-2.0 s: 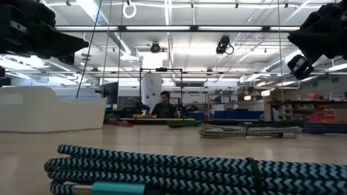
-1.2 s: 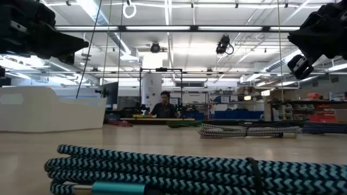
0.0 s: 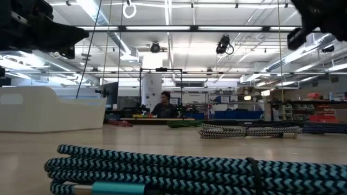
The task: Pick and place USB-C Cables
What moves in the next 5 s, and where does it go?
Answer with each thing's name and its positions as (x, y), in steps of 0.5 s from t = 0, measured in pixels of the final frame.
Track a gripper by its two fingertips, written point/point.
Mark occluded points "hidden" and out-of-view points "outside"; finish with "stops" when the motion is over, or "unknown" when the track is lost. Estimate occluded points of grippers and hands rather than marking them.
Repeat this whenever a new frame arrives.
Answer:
black-and-white braided cable: (249, 131) (249, 131) (249, 131) (249, 131) (227, 106) (175, 80) (113, 63) hidden hidden hidden hidden
robot's left gripper: (87, 35)/(84, 33) (87, 32)/(85, 30) (87, 29)/(85, 26) (87, 26)/(85, 23) (89, 28)/(88, 26) (110, 38)/(109, 35) (117, 17)/(115, 10) (116, 15)/(114, 7) (116, 15)/(114, 7) (115, 13)/(114, 4) (108, 6)/outside
robot's right gripper: outside (263, 37)/(262, 38) (264, 88)/(251, 94) (268, 136)/(254, 134) (243, 127)/(242, 127) (178, 55)/(178, 55) (121, 56)/(121, 56) (74, 75)/(73, 74) (66, 94)/(65, 90) (72, 83)/(72, 73) (110, 73)/(107, 77)

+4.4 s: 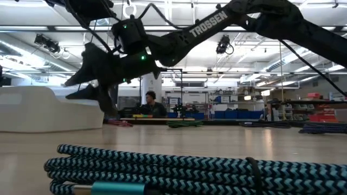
pinkish-red braided cable: (119, 123) (119, 123) (119, 123) (119, 123) (119, 123) (119, 123) (120, 123) (113, 119) (94, 108) (74, 97) hidden
robot's left gripper: (116, 15)/(114, 6) (109, 6)/outside (110, 14)/(110, 6) (132, 55)/(138, 52) (125, 88)/(133, 87) (111, 113)/(128, 115) (114, 125)/(126, 126) (125, 120)/(126, 120) (129, 72)/(130, 72) (69, 88)/(70, 88) (60, 108)/(62, 108)
robot's right gripper: (69, 92)/(68, 81) (92, 62)/(89, 64) (204, 109)/(203, 109) (243, 100)/(245, 102) (229, 95)/(230, 96) (236, 95)/(235, 98) (248, 86)/(248, 89) (248, 85)/(248, 87) (233, 92)/(235, 92) (224, 99)/(227, 98) (223, 101)/(224, 100)

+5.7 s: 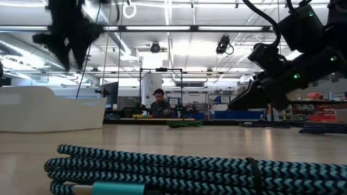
dark teal braided cable: hidden hidden hidden hidden hidden hidden (40, 47) (88, 74) hidden hidden hidden
robot's left gripper: (70, 70)/(81, 68) outside outside outside outside outside (72, 37)/(73, 37) (81, 88)/(82, 88) (65, 115)/(66, 115) (56, 105)/(66, 105) (130, 51)/(137, 45)
robot's right gripper: (229, 107)/(230, 105) (228, 101)/(228, 99) (228, 101)/(228, 100) (227, 101)/(227, 99) (227, 100)/(227, 99) (227, 100)/(227, 99) (226, 99)/(227, 98) (229, 99)/(229, 98) (230, 100)/(230, 98) (231, 101)/(230, 99) (242, 75)/(241, 78)

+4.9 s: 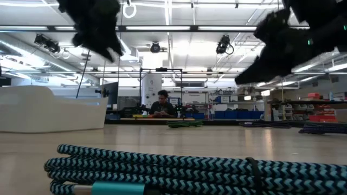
dark blue braided cable: (329, 128) (329, 128) (326, 129) (316, 121) (279, 84) (242, 47) (220, 32) (210, 31) (207, 31) (147, 43) (99, 68)
robot's left gripper: (115, 60)/(124, 55) (151, 56)/(157, 52) (161, 72)/(168, 70) (168, 67)/(175, 64) (169, 66)/(176, 63) (177, 62)/(183, 57) (193, 18)/(200, 3) (204, 0)/outside (216, 3)/outside (176, 15)/(177, 14) (101, 77)/(102, 77)
robot's right gripper: (236, 80)/(235, 82) (316, 94)/(315, 95) outside (334, 114)/(339, 116) (346, 142)/(346, 141) (230, 72)/(230, 73) (210, 24)/(209, 25) (202, 29)/(201, 30) (202, 29)/(201, 30) (202, 54)/(201, 59) (204, 64)/(202, 68)

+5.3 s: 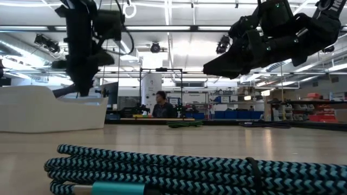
red braided cable: hidden hidden hidden hidden hidden hidden hidden hidden (245, 68) (221, 49) (203, 39)
robot's left gripper: (84, 96)/(85, 96) (74, 104)/(79, 105) (92, 78)/(99, 79) (148, 48)/(154, 43) (165, 66)/(172, 61) (167, 64)/(175, 59) (167, 65)/(175, 59) (166, 65)/(173, 59) (167, 65)/(174, 60) (192, 33)/(197, 26) (203, 30)/(212, 15)
robot's right gripper: (205, 67)/(203, 71) (205, 69)/(204, 73) (217, 66)/(215, 71) (316, 77)/(313, 84) outside outside outside outside (291, 100)/(290, 100) (209, 34)/(209, 35) (199, 41)/(199, 41)

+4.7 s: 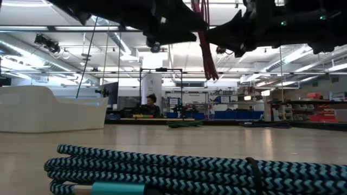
red braided cable: (204, 37) (202, 40) (202, 41) (151, 41) (62, 69) hidden hidden hidden hidden hidden hidden
robot's left gripper: (197, 36)/(207, 25) (204, 25)/(212, 14) (208, 21)/(209, 19) (174, 28)/(174, 27) (73, 69)/(74, 69) (68, 101)/(70, 102) (59, 102)/(63, 104) (110, 55)/(118, 53) (157, 16)/outside (200, 85)/(181, 27) (155, 184)/outside
robot's right gripper: (202, 36)/(202, 36) (199, 40)/(199, 41) (199, 38)/(199, 38) (202, 54)/(203, 54) (203, 60)/(204, 60) (203, 62)/(205, 62) (204, 61)/(205, 61) (213, 76)/(213, 76) (255, 53)/(251, 57) (290, 28)/(283, 38) (293, 27)/(287, 36)

